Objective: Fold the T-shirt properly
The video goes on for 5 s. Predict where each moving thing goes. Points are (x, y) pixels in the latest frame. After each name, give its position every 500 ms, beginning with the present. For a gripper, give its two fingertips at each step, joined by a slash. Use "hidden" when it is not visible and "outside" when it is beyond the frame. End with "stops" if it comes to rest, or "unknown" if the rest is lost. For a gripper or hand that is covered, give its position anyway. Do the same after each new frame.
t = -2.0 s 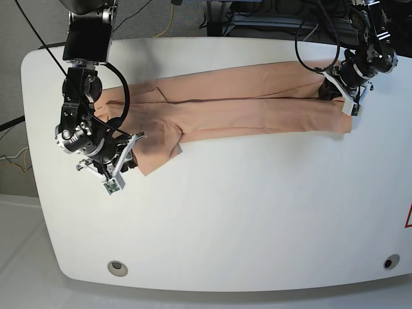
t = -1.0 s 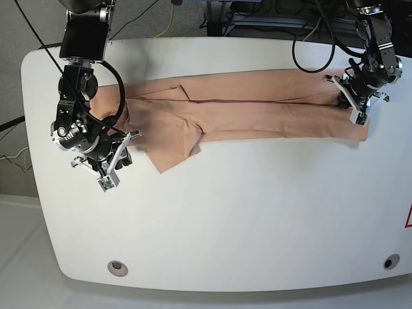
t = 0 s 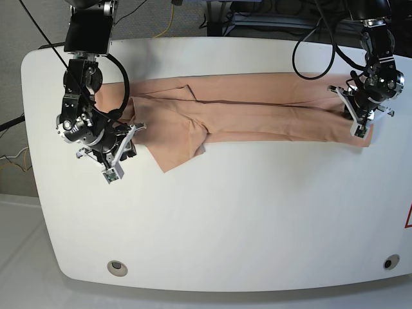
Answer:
robot's right gripper: (134, 154)/(127, 156) (138, 154)/(131, 157) (154, 159)/(131, 169) (160, 161)/(139, 171) (162, 157)/(142, 165) (168, 161)/(148, 168) (181, 157)/(161, 165) (184, 154)/(164, 163) (173, 157)/(172, 158) (173, 159)/(172, 159) (170, 163)/(170, 163)

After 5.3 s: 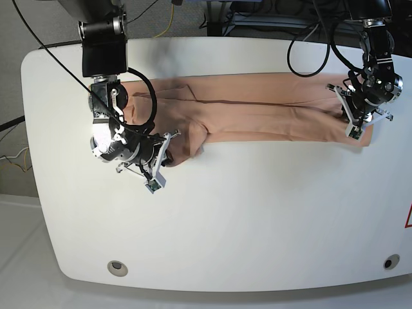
robot's left gripper: (345, 118)/(344, 118) (344, 118)/(343, 118) (340, 118)/(339, 117) (340, 118)/(339, 117) (340, 117)/(339, 117) (340, 117)/(339, 117) (340, 115)/(339, 114) (340, 114)/(339, 114) (340, 114)/(339, 114) (340, 114)/(339, 114) (342, 126)/(342, 126)
robot's right gripper: (170, 160)/(169, 161) (162, 149)/(161, 149) (159, 139)/(158, 140) (155, 126)/(154, 126) (156, 114)/(155, 114) (148, 120)/(147, 120) (143, 115)/(142, 116) (139, 112)/(138, 113) (147, 109)/(130, 117) (160, 114)/(125, 130) (168, 120)/(132, 136)

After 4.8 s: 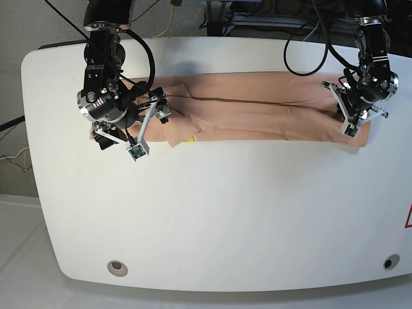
robot's left gripper: (340, 116)/(340, 116) (352, 132)/(351, 131) (379, 141)/(378, 141) (387, 125)/(386, 125) (391, 114)/(390, 114) (409, 126)/(395, 123) outside/(403, 120) outside/(396, 115) outside/(397, 134) (401, 154)/(382, 151) (400, 141)/(382, 142)
robot's right gripper: (164, 121)/(128, 137) (167, 115)/(132, 131) (151, 121)/(148, 123) (152, 117)/(151, 117) stops

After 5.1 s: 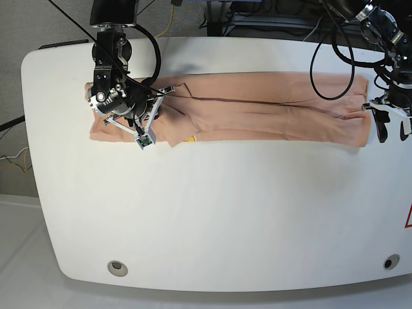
peach T-shirt: (228, 108) (228, 108) (228, 108) (228, 108) (228, 108) (227, 109) (226, 110) (224, 111) (223, 111) (221, 111) (218, 111)
robot's left gripper: (402, 140)/(384, 141) (400, 127)/(382, 129) (397, 125)/(380, 127) (385, 123)/(369, 125) (381, 122)/(365, 124) (377, 116)/(362, 118) (375, 119)/(360, 121) (362, 125)/(347, 126) (359, 126)/(344, 127) (353, 125)/(339, 126) (339, 125)/(336, 125)

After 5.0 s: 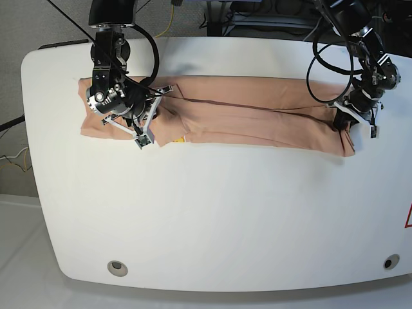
peach T-shirt: (218, 111) (217, 111) (215, 110) (209, 111) (201, 112) (194, 112) (189, 112) (186, 113) (182, 112) (176, 111) (176, 111)
robot's left gripper: (339, 125)/(336, 125) (339, 125)/(337, 125) (336, 126)/(334, 126) (321, 132)/(319, 132) (303, 145)/(301, 144) (284, 147)/(282, 146) (264, 146)/(262, 145) (251, 143)/(249, 142) (236, 132)/(234, 130) (212, 117)/(210, 116) (209, 117)/(207, 116)

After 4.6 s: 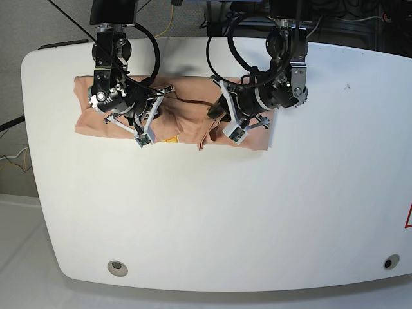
robot's left gripper: (212, 118)/(210, 116) (209, 118)/(207, 116) (216, 124)/(199, 111) (204, 135)/(187, 118) (206, 141)/(189, 122) (237, 140)/(226, 130) (235, 124)/(234, 123) (241, 119)/(240, 118) (252, 119)/(250, 118) (224, 116)/(223, 115) (202, 109)/(201, 108)

